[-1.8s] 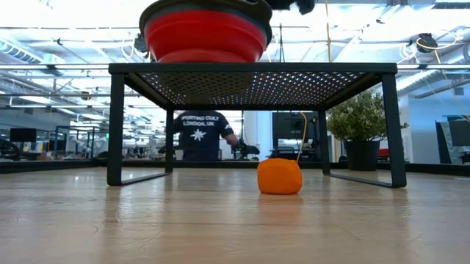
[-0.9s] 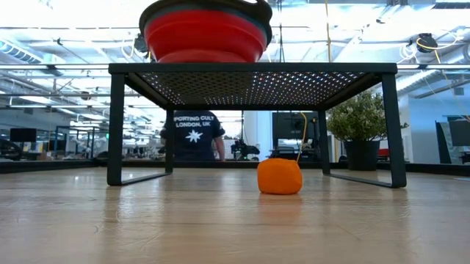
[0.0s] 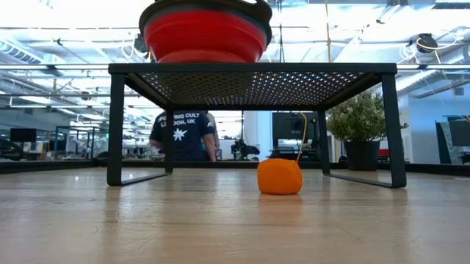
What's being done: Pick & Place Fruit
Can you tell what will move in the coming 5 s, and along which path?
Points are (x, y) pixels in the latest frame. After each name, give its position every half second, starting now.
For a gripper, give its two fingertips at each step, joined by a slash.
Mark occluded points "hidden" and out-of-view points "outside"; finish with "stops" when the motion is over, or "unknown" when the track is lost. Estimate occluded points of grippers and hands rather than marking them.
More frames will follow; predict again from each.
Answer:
robot's left gripper: outside outside (206, 4)/(206, 4) (203, 30)/(203, 30) (203, 39)/(203, 39) (199, 40)/(199, 40) (202, 42)/(202, 42) (202, 43)/(202, 42) (200, 38)/(204, 29) outside outside

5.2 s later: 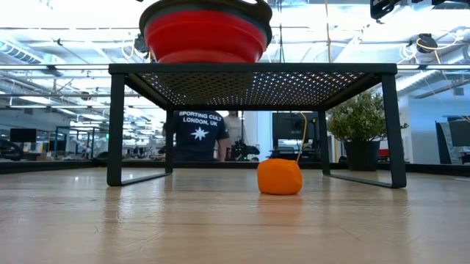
robot's left gripper: outside outside outside outside outside outside (106, 23)/(105, 22) (104, 49)/(103, 48) (99, 55)/(98, 54) stops

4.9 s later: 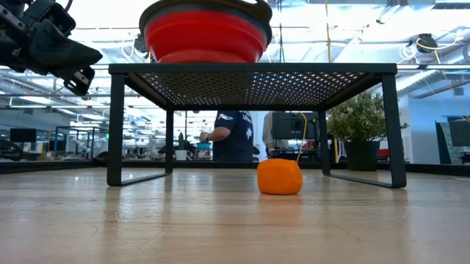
robot's right gripper: outside outside outside outside outside outside outside outside outside outside (389, 32)/(389, 32)

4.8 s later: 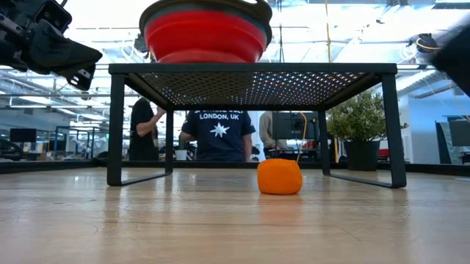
robot's left gripper: (100, 55)/(98, 54) (100, 55)/(98, 54) (100, 51)/(99, 49) (101, 45)/(99, 44) stops
robot's right gripper: (456, 45)/(456, 45) (369, 48)/(369, 48) (347, 52)/(347, 52) (337, 72)/(337, 72) (306, 101)/(306, 101) (304, 87)/(304, 109) (304, 67)/(303, 112) (303, 37)/(298, 93) (367, 1)/(338, 58) (348, 26)/(339, 60) (306, 82)/(317, 93)

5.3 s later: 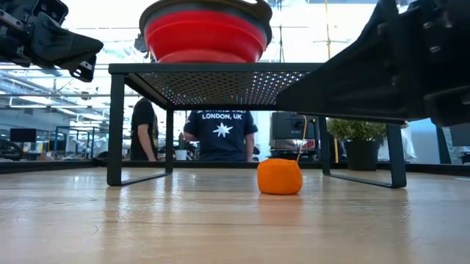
robot's right gripper: (277, 93)/(293, 100) (268, 98)/(285, 104) (250, 111)/(269, 117) (221, 138)/(242, 145) (215, 140)/(237, 148) (223, 118)/(248, 130) (223, 101)/(261, 121) (230, 96)/(268, 118) (230, 96)/(268, 117) stops

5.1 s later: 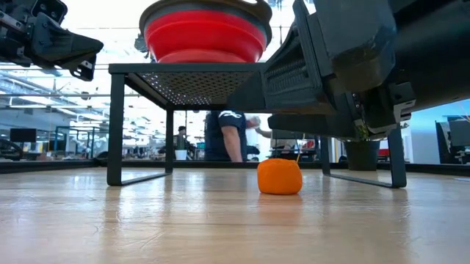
orange plush fruit: (280, 177) (280, 177) (280, 177) (280, 177) (279, 175) (266, 177) (268, 177) (272, 177) (271, 168) (258, 133) hidden
robot's right gripper: (227, 94)/(265, 116) (232, 112)/(269, 123) (214, 124)/(252, 136) (212, 127)/(250, 137) (226, 149)/(263, 154) (228, 160)/(264, 164) (219, 175)/(257, 181) (227, 181)/(257, 184) (232, 182)/(250, 185) (207, 113)/(223, 126) outside/(223, 8)

